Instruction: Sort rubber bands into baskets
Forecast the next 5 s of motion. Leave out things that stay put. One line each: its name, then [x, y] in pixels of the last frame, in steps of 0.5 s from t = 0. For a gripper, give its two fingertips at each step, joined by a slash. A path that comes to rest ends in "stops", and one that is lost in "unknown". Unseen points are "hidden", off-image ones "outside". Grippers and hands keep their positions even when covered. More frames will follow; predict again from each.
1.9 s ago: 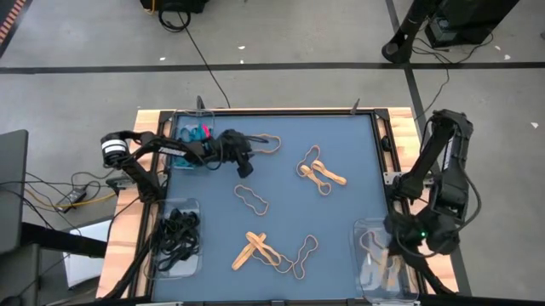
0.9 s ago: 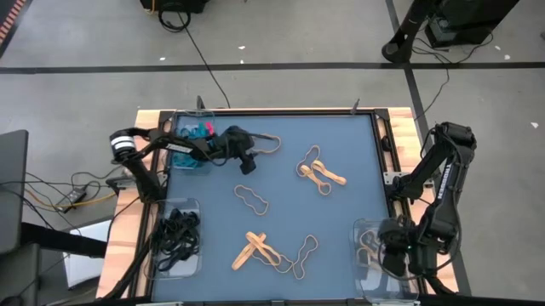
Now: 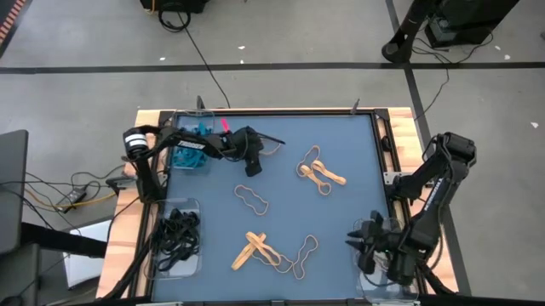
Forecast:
tan rubber band: [265, 145] [270, 169] [278, 191] [283, 210] [282, 215] [281, 220] [281, 221] [320, 230] [346, 241] [370, 244] [368, 258]
robot's left gripper: [259, 153]/[259, 154] [268, 167]/[268, 167] [277, 201]/[277, 202] [282, 209]/[282, 210] [281, 214]/[281, 214] [280, 219]/[280, 220] [278, 219]/[278, 219] [277, 204]/[277, 213] [274, 209]/[273, 219] [266, 204]/[266, 214] [254, 210]/[255, 220]
robot's right gripper: [347, 242]/[349, 235] [323, 227]/[325, 219] [292, 222]/[295, 208] [284, 221]/[286, 206] [284, 221]/[286, 213] [286, 222]/[286, 222] [287, 224]/[287, 224] [311, 220]/[311, 220] [359, 232]/[359, 232] [381, 238]/[381, 238] [383, 248]/[384, 243]

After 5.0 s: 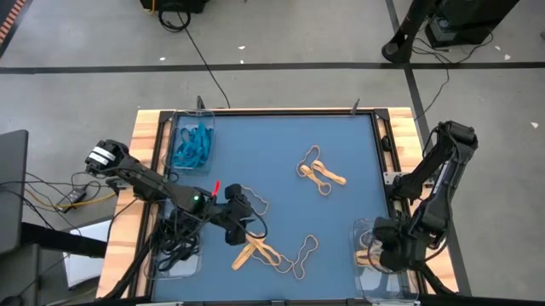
tan rubber band: [251, 200] [251, 200] [251, 200] [252, 200] [260, 206] [264, 215] [265, 221] [278, 224] [311, 229] [332, 233] [347, 237]
robot's left gripper: [254, 210]/[255, 220] [244, 200]/[244, 209] [244, 196]/[243, 205] [240, 196]/[240, 199] [253, 206]/[253, 206] [264, 219]/[264, 220] [265, 224]/[265, 224] [265, 225]/[265, 226] [259, 227]/[259, 231] [251, 239]/[250, 243] [251, 239]/[249, 243]
robot's right gripper: [383, 248]/[384, 243] [353, 251]/[354, 244] [338, 254]/[338, 246] [326, 253]/[326, 246] [291, 240]/[292, 232] [271, 229]/[273, 216] [268, 225]/[270, 215] [271, 215]/[271, 214] [307, 212]/[307, 212] [354, 248]/[353, 247] [371, 233]/[371, 232]

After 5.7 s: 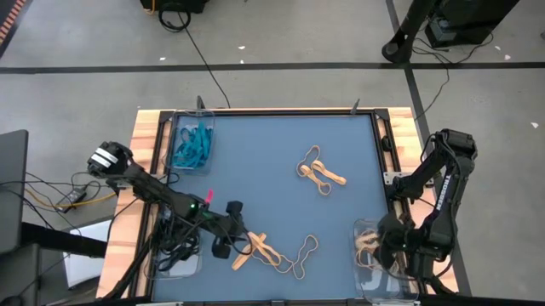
tan rubber band: [264, 249] [264, 249] [265, 248] [267, 243] [268, 238] [269, 235] [269, 235] [274, 235] [297, 230] [319, 229] [338, 238]
robot's left gripper: [248, 233]/[246, 240] [251, 226]/[250, 233] [250, 232]/[250, 232] [259, 226]/[259, 226] [266, 223]/[266, 223] [270, 224]/[270, 224] [271, 220]/[271, 220] [267, 225]/[267, 226] [266, 217]/[266, 223] [269, 206]/[269, 214] [264, 216]/[264, 223]
robot's right gripper: [378, 239]/[379, 238] [372, 237]/[376, 232] [365, 240]/[368, 235] [344, 226]/[345, 220] [298, 225]/[302, 214] [272, 238]/[273, 224] [270, 233]/[271, 223] [271, 232]/[271, 232] [285, 237]/[285, 237] [325, 230]/[325, 230] [358, 256]/[358, 256]

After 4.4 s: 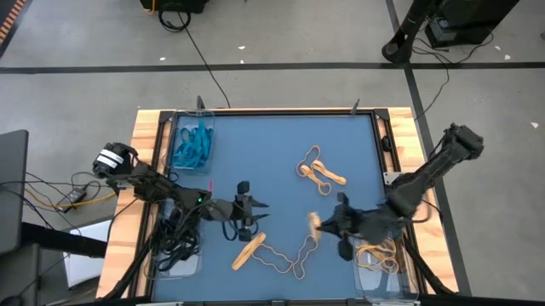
tan rubber band: [315, 227] [334, 236] [353, 245] [365, 252] stops
tan rubber band: [249, 252] [249, 252] [249, 252] [249, 252] [249, 252] [249, 252] [249, 252] [249, 252] [249, 252] [252, 250] [261, 245]
robot's left gripper: [269, 208]/[269, 215] [265, 213]/[265, 220] [264, 222]/[263, 229] [264, 223]/[263, 230] [269, 210]/[269, 218] [267, 211]/[266, 219] [261, 232]/[260, 239] [261, 234]/[261, 240] [262, 231]/[262, 237] [263, 240]/[263, 241] [276, 232]/[276, 232]
robot's right gripper: [316, 229]/[316, 229] [353, 250]/[353, 250] [368, 258]/[368, 258] [376, 247]/[377, 246] [377, 236]/[380, 231] [369, 232]/[372, 226] [358, 229]/[360, 223] [345, 235]/[346, 229] [338, 235]/[339, 228] [336, 226]/[337, 220] [323, 216]/[324, 211]

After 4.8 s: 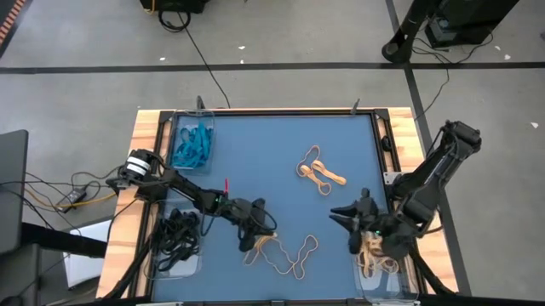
tan rubber band: [258, 247] [265, 242] [272, 231] [275, 224] [280, 218] [285, 213] [285, 213] [285, 213] [284, 215] [310, 207] [350, 206]
robot's left gripper: [271, 235]/[271, 235] [280, 229]/[280, 229] [283, 220]/[283, 220] [285, 212]/[284, 212] [284, 214]/[284, 214] [280, 208]/[280, 208] [262, 198]/[262, 199] [248, 213]/[248, 214] [239, 223]/[239, 224] [248, 224]/[248, 224] [264, 219]/[264, 220]
robot's right gripper: [330, 216]/[331, 211] [311, 222]/[314, 214] [293, 226]/[295, 216] [287, 221]/[288, 212] [286, 214]/[287, 208] [294, 204]/[296, 199] [292, 195]/[295, 190] [286, 201]/[288, 196] [290, 199]/[290, 199] [318, 201]/[318, 200] [359, 200]/[359, 200]

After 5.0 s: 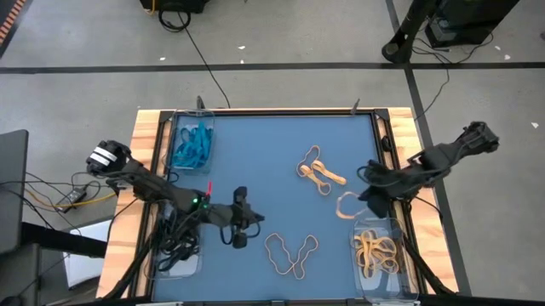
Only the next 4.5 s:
tan rubber band: [350, 206] [364, 214] [372, 225] [371, 254] [372, 262] stops
robot's left gripper: [264, 219]/[264, 220] [265, 211]/[266, 218] [268, 214]/[268, 221] [269, 216]/[270, 224] [269, 217]/[270, 229] [269, 228]/[270, 239] [270, 232]/[271, 235] [273, 229]/[273, 229] [274, 236]/[274, 236] [274, 235]/[274, 236]
robot's right gripper: [359, 200]/[359, 200] [381, 220]/[381, 220] [393, 246]/[393, 245] [387, 255]/[388, 252] [372, 248]/[374, 242] [358, 240]/[360, 234] [345, 230]/[347, 224] [315, 230]/[317, 222] [287, 250]/[287, 241] [275, 256]/[274, 247]

